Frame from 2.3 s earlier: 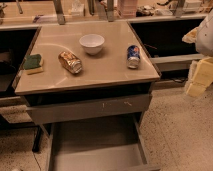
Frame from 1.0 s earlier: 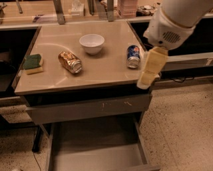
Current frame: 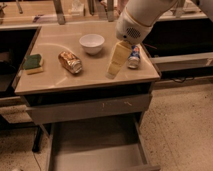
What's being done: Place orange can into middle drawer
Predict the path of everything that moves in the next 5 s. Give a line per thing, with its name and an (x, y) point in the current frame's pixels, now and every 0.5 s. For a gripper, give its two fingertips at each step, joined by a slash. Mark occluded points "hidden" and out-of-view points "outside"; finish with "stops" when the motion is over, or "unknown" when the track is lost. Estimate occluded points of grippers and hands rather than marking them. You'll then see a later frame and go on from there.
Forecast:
robot gripper: (110, 76)/(119, 33) (95, 80)/(105, 37) (84, 81)/(95, 39) (77, 81)/(88, 40) (68, 77)/(81, 41) (68, 75)/(81, 42) (65, 73)/(80, 44) (62, 72)/(79, 45) (60, 72)/(75, 47) (59, 72)/(74, 49) (60, 72)/(73, 53)

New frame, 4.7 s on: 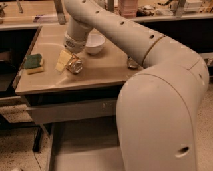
orange can: (70, 62) (71, 62) (72, 62) (72, 61) (73, 60) (77, 68) (82, 76) (83, 86) (83, 107) (85, 121) (87, 130)
robot gripper: (58, 71)/(74, 49) (61, 72)/(73, 55) (63, 72)/(74, 57) (66, 71)/(75, 57) (69, 70)/(77, 56) (74, 78)/(81, 64) (79, 86)/(86, 71) (78, 97)/(86, 81) (76, 118)/(86, 102) (78, 131)/(89, 116) (79, 140)/(91, 125)

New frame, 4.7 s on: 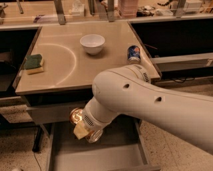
orange can: (86, 125) (88, 132) (89, 140) (89, 143) (88, 146) (90, 148) (94, 146) (96, 145) stops
robot gripper: (78, 136)/(90, 120) (79, 142)/(91, 128) (81, 149)/(92, 136) (81, 151)/(92, 139) (81, 153)/(92, 142) (82, 153)/(94, 144) (87, 150)/(98, 142) (90, 148)/(101, 142) stops

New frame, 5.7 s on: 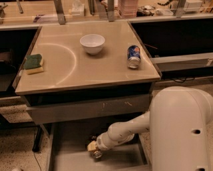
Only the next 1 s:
orange can: (95, 147) (93, 151) (91, 155)
robot gripper: (89, 149)/(100, 143) (85, 149)/(101, 140) (80, 149)/(103, 138)

